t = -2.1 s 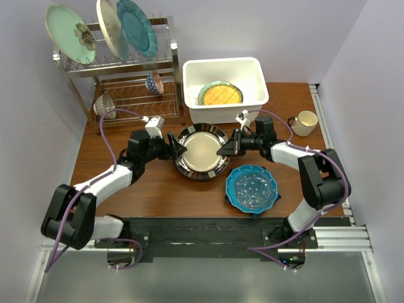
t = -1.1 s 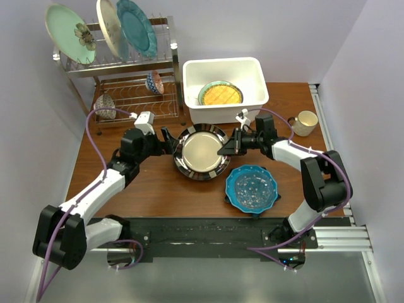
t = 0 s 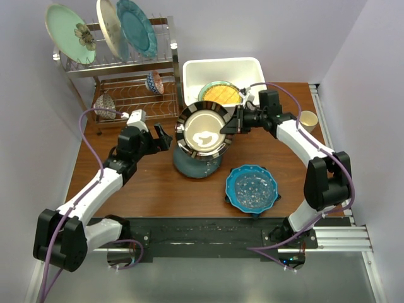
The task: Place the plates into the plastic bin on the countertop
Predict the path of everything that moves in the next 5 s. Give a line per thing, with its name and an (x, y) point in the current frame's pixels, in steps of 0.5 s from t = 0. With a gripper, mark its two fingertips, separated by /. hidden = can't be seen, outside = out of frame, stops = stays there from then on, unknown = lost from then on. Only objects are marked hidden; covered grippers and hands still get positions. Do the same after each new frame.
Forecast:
cream plate with dark striped rim: (205, 130) (210, 116) (215, 100) (217, 87) (219, 80) (220, 81) (220, 88) (219, 88) (221, 91) stops
robot's left gripper: (152, 141)/(170, 138) (152, 139)/(170, 137) (154, 142)/(173, 140) (156, 144)/(174, 142) (157, 145)/(175, 144) stops
robot's right gripper: (221, 131)/(222, 131) (226, 119)/(226, 119) (232, 103)/(232, 103) (232, 95)/(232, 95) (233, 86)/(233, 86) (233, 88)/(233, 88) (233, 95)/(233, 95) (232, 94)/(233, 95) (232, 94)/(235, 97) (232, 96)/(238, 102) (239, 96)/(248, 103)

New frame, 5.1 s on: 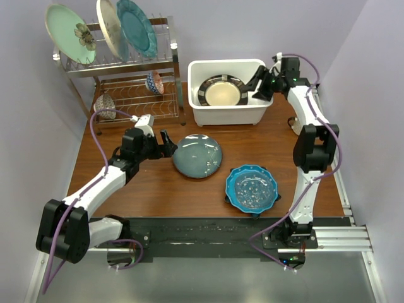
robot's left gripper: (158, 147)/(176, 146) (159, 150)/(177, 149) (161, 154)/(178, 153) (167, 160)/(180, 158) (174, 161)/(180, 160) (177, 160)/(180, 159) (178, 156)/(179, 156) (176, 150)/(177, 150) (173, 153)/(174, 152) (176, 145)/(176, 145) (177, 145)/(178, 145)
robot's right gripper: (243, 89)/(253, 96) (247, 80)/(256, 86) (240, 98)/(249, 103) (228, 119)/(237, 122) (227, 131)/(236, 134) (226, 137)/(234, 140) (223, 145)/(231, 148) (221, 147)/(229, 151) (220, 148)/(227, 151) (217, 149)/(223, 152) (214, 149)/(217, 150)

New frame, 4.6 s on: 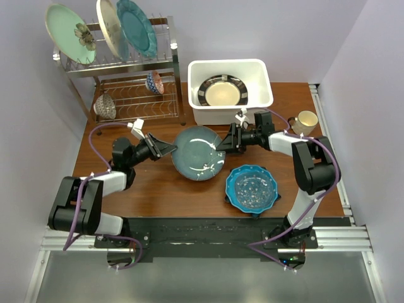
glossy grey-teal plate: (198, 153) (200, 155) (200, 155) (200, 159) (201, 158) (199, 146) (199, 123) (212, 96) (216, 84) (220, 81) (222, 87)
robot's left gripper: (176, 146)/(177, 146) (177, 146)/(178, 146) (177, 146)/(178, 146) (172, 140)/(178, 139) (156, 142)/(169, 139) (152, 148)/(167, 144) (152, 148)/(167, 145) stops
robot's right gripper: (216, 149)/(222, 152) (214, 149)/(216, 150) (215, 149)/(215, 149) (216, 151)/(216, 151) (217, 152)/(217, 152) (215, 141)/(216, 141) (214, 118)/(214, 118) (230, 96)/(231, 97) (233, 81)/(234, 82) (237, 83)/(238, 84) (237, 92)/(238, 93)

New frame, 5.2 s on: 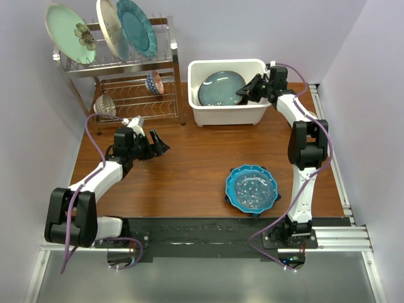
blue scalloped plate: (251, 189) (251, 189) (251, 189) (251, 189) (251, 189) (251, 189) (251, 189) (252, 189) (251, 191) (248, 192) (238, 185)
robot's left gripper: (154, 151)/(168, 147) (154, 151)/(168, 147) (154, 151)/(168, 148) (163, 151)/(177, 149) (180, 153)/(193, 154) (203, 164)/(211, 166) (215, 171)/(221, 174) (223, 175)/(229, 178) (229, 178)/(232, 180) (232, 177)/(232, 177) (220, 171)/(221, 171)
robot's right gripper: (237, 93)/(238, 93) (237, 91)/(240, 94) (240, 89)/(249, 96) (249, 71)/(261, 77) (254, 102)/(266, 107) (252, 133)/(265, 139) (255, 153)/(266, 157) (256, 168)/(267, 172) stops

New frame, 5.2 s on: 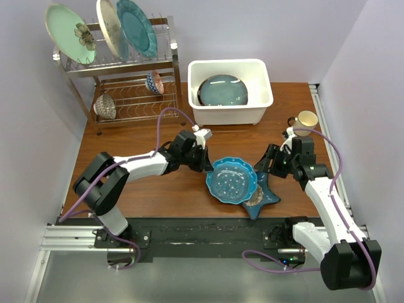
blue scalloped plate: (232, 181) (221, 172) (208, 167) (200, 168) (199, 171) (199, 171) (197, 171) (190, 169) stops
blue star-shaped dish: (251, 192) (251, 192) (251, 192) (251, 192) (251, 192) (251, 192) (242, 192) (230, 192) (230, 192) (231, 190) (228, 181)
robot's left gripper: (213, 168)/(213, 169) (201, 163)/(201, 163) (187, 161)/(188, 161) (178, 165)/(178, 165) (178, 166)/(178, 166) (175, 166)/(182, 165) (173, 159)/(185, 158) stops
robot's right gripper: (255, 166)/(266, 170) (248, 166)/(258, 168) (234, 169)/(242, 170) (238, 167)/(248, 168) (253, 172)/(267, 174) (257, 181)/(272, 183) (246, 187)/(258, 189) (241, 187)/(242, 188) (242, 187)/(243, 188) (243, 185)/(245, 185) (240, 174)/(241, 174)

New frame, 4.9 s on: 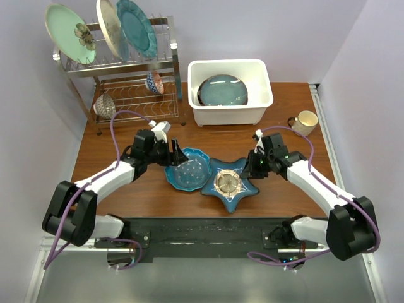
blue star-shaped dish: (229, 183) (222, 164) (218, 142) (219, 118) (220, 99) (219, 90) (221, 85) (222, 81) (225, 83) (225, 91) (223, 91)
robot's right gripper: (241, 176)/(242, 176) (234, 162)/(235, 162) (230, 134)/(231, 134) (234, 112)/(235, 113) (234, 96)/(235, 96) (232, 87)/(233, 88) (234, 78)/(235, 79) (237, 81)/(238, 81) (239, 83)/(239, 84) (238, 87)/(242, 91) (237, 89)/(242, 93)

